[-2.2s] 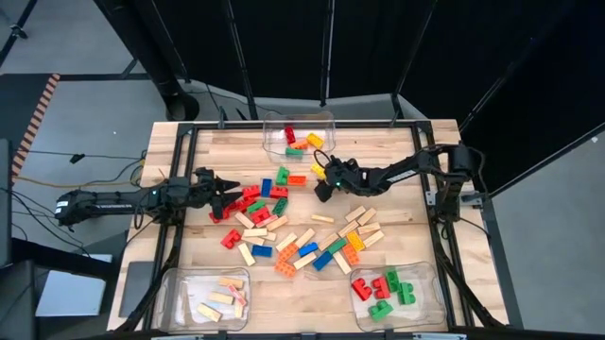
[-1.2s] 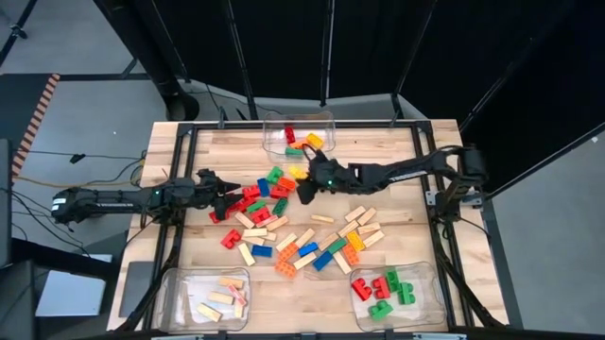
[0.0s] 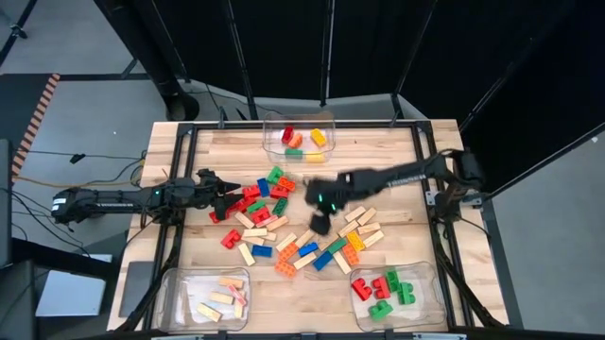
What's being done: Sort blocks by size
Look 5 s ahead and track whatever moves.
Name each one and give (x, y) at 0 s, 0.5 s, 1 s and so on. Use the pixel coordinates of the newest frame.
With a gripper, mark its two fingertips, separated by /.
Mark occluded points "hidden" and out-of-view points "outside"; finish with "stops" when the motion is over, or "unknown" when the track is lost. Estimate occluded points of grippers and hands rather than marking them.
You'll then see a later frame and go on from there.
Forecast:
wooden block: (322, 218) hidden (322, 218) (312, 216) (263, 221) (228, 271) (231, 276) (234, 280) stops
robot's left gripper: (241, 186)/(244, 196) (241, 187)/(244, 196) (241, 187)/(244, 196) (241, 187)/(244, 196) (241, 186)/(244, 195) (241, 185)/(244, 195) (238, 183)/(237, 195) (201, 166)/(200, 178) (203, 172)/(203, 184) (203, 174)/(204, 185) (202, 169)/(204, 179)
robot's right gripper: (311, 224)/(316, 211) (321, 221)/(327, 207) (324, 222)/(330, 210) (321, 217)/(322, 214) (263, 224)/(264, 220) (228, 284)/(226, 280) (227, 287)/(223, 277) (254, 231)/(253, 221) (298, 197)/(300, 181) (307, 202)/(311, 188) (303, 195)/(307, 183)

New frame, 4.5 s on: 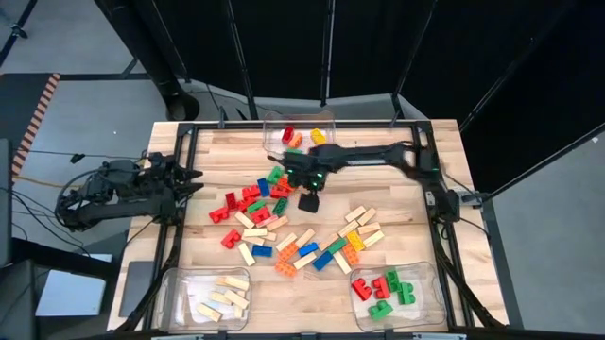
orange brick: (286, 183) (286, 183) (287, 182) (289, 178) (286, 177) (292, 149) (302, 132) (309, 134) stops
red notched block: (279, 192) (279, 192) (278, 192) (273, 191) (270, 194) (269, 195) stops
robot's right gripper: (307, 202)/(311, 188) (303, 195)/(307, 183) (289, 190)/(297, 174) (286, 187)/(295, 174) (286, 194)/(290, 188) (295, 136)/(302, 132) (291, 142)/(303, 133) (265, 188)/(272, 176) (248, 175)/(256, 166) (263, 168)/(270, 162) (270, 193)/(277, 188)

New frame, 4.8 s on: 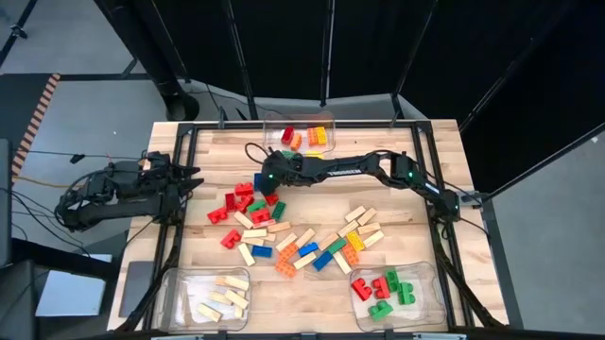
red notched block: (270, 197) (267, 202) (263, 207) (259, 212) stops
dark green brick: (278, 211) hidden hidden hidden hidden hidden (309, 224) stops
green brick: (256, 206) (251, 208) (245, 210) (240, 212) stops
red notched block: (260, 215) (255, 217) (250, 219) (246, 221) stops
wooden block: (244, 220) (240, 222) (237, 224) stops
robot's right gripper: (270, 178)/(277, 173) (279, 214)/(284, 207) (288, 215)/(284, 203) (290, 210)/(279, 197) (295, 218)/(282, 207) (295, 211)/(288, 201) (276, 222)/(280, 206) (274, 221)/(280, 205) (280, 220)/(284, 211) (315, 229)/(319, 218) (387, 295)/(394, 285)

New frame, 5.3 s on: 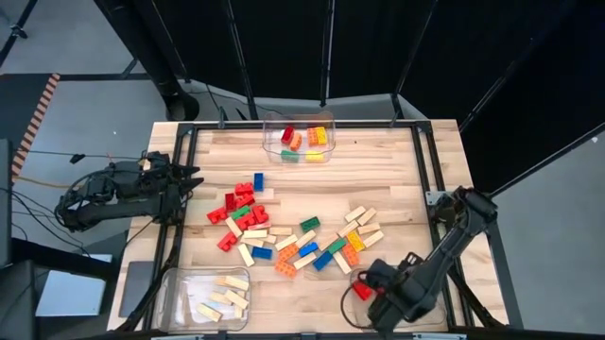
wooden block with blue side: (355, 213) hidden hidden (355, 213) hidden hidden hidden hidden hidden hidden (222, 280)
robot's right gripper: (388, 296)/(402, 277) (363, 248)/(375, 229) (368, 222)/(367, 203) (357, 215)/(353, 198) (357, 218)/(353, 202) (348, 202)/(349, 185) (350, 211)/(349, 195) (355, 214)/(353, 201) (344, 204)/(343, 197) (273, 221)/(273, 213) (222, 277)/(220, 269)

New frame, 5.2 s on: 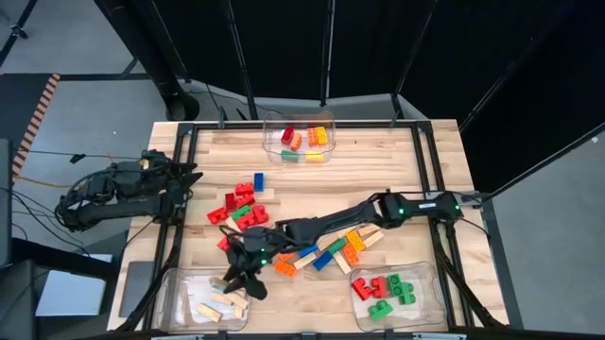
wooden block with blue side: hidden (365, 215) (365, 215) (365, 215) (365, 215) hidden hidden (230, 270) (229, 274) (227, 279) (227, 280)
robot's right gripper: (223, 291)/(221, 284) (235, 269)/(232, 250) (338, 181)/(345, 166) (366, 195)/(379, 194) (359, 217)/(372, 215) (356, 212)/(360, 212) (269, 225)/(271, 222) (225, 267)/(225, 263) (226, 290)/(224, 279) (306, 239)/(307, 227) (368, 228)/(369, 215)

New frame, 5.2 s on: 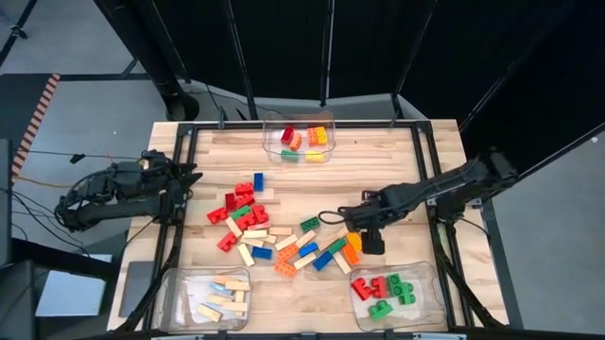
wooden block: hidden hidden hidden hidden hidden hidden (290, 211) (261, 235) (223, 277) (234, 291) (237, 293)
robot's right gripper: (364, 236)/(363, 222) (372, 239)/(369, 223) (368, 233)/(367, 228) (352, 220)/(352, 212) (354, 228)/(353, 212) (357, 222)/(356, 216) (332, 211)/(333, 205) (255, 236)/(256, 228) (222, 284)/(219, 277) (229, 285)/(227, 268) (318, 233)/(321, 218)

